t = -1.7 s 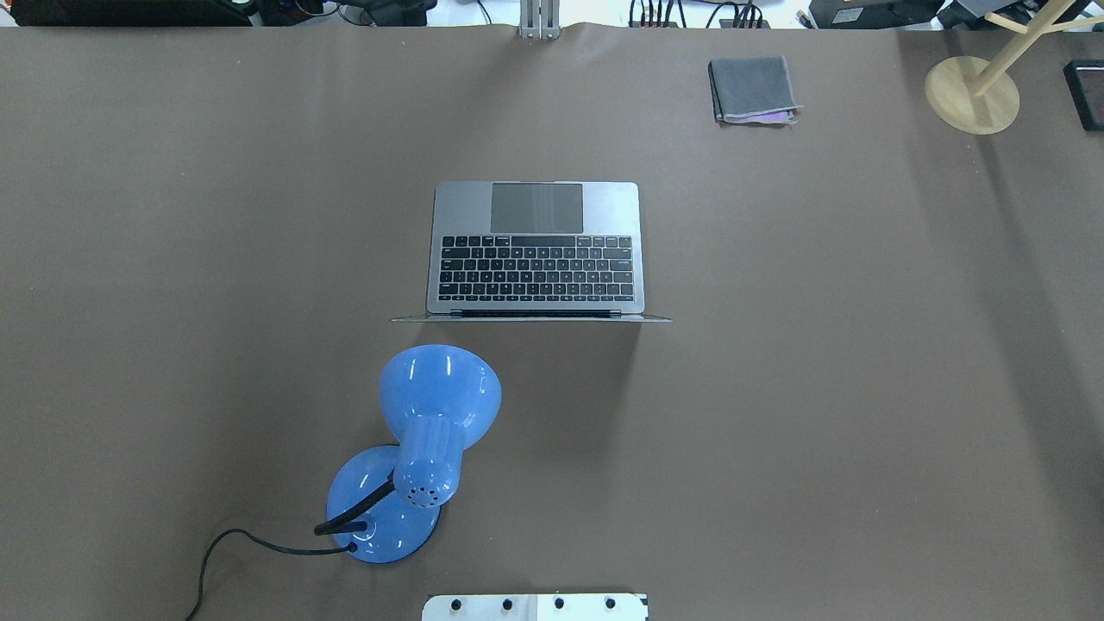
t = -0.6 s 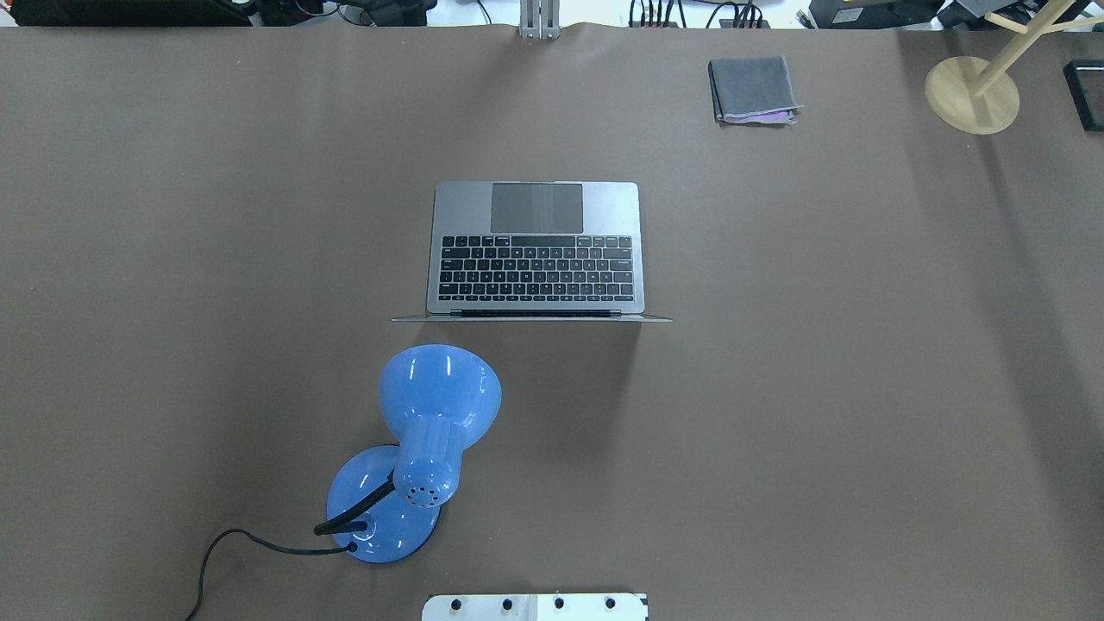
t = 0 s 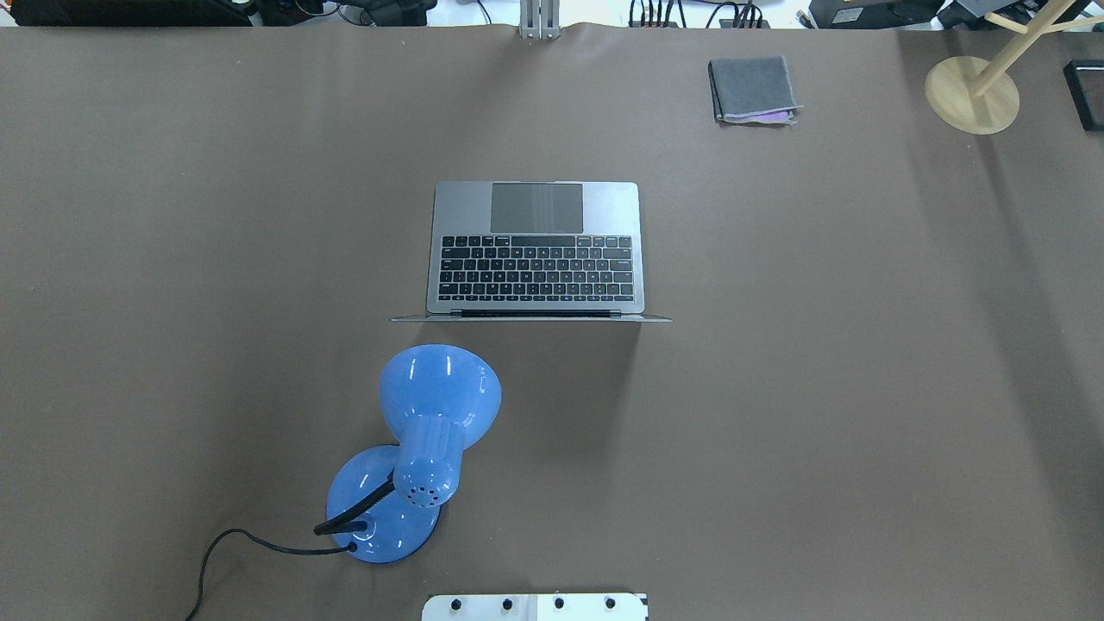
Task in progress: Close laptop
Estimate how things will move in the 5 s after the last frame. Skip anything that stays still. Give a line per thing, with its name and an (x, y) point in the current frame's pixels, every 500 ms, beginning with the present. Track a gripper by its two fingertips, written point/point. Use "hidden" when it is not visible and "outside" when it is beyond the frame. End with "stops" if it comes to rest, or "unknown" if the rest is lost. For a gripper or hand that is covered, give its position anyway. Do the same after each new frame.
robot's left gripper: outside outside (11, 277)/(11, 277) (244, 343)/(244, 343) (330, 363)/(330, 363) (366, 349)/(366, 349) (392, 339)/(392, 339) (402, 335)/(402, 335) (413, 292)/(413, 292) (416, 234)/(416, 234) (413, 196)/(413, 196)
robot's right gripper: outside outside (968, 279)/(968, 279) (758, 352)/(758, 352) (680, 393)/(680, 393) (656, 367)/(656, 367) (654, 336)/(654, 336) (650, 313)/(650, 313) (653, 267)/(653, 267) (646, 233)/(646, 233) (633, 202)/(633, 202)

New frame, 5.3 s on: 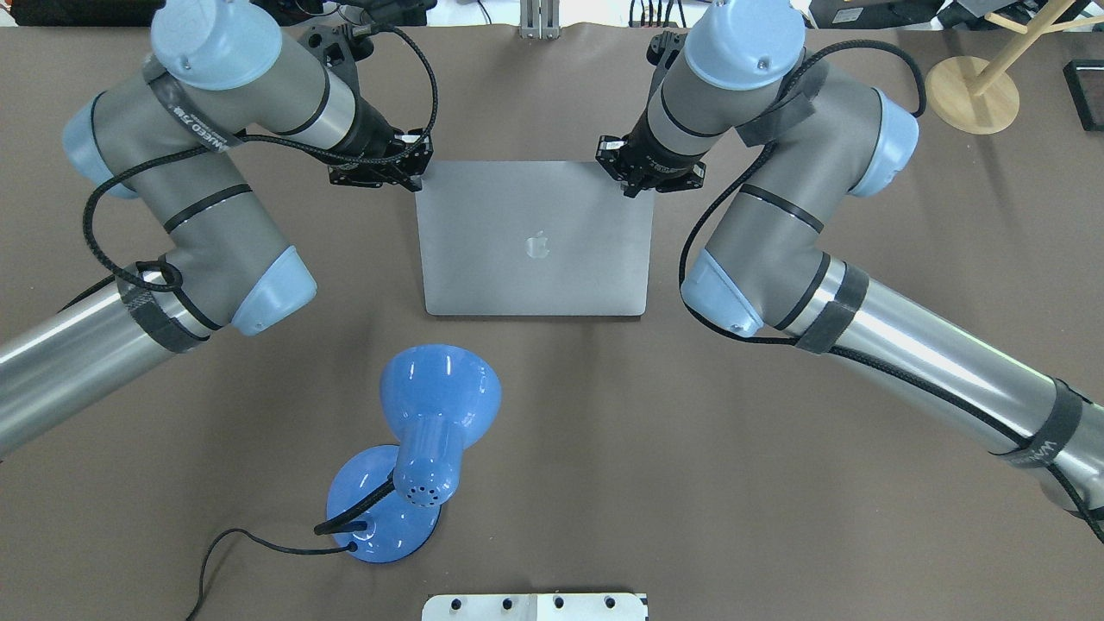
robot's left gripper: (419, 181)/(419, 181) (430, 166)/(430, 166) (434, 165)/(434, 165) (441, 179)/(441, 179) (447, 181)/(447, 181) (429, 174)/(449, 169) (274, 154)/(336, 140) (96, 153)/(161, 151) outside outside outside
robot's right gripper: (625, 190)/(625, 190) (615, 185)/(615, 185) (609, 185)/(609, 185) (613, 195)/(613, 195) (612, 193)/(612, 193) (622, 155)/(651, 165) (745, 117)/(803, 143) (916, 137)/(973, 154) (1070, 197)/outside outside outside

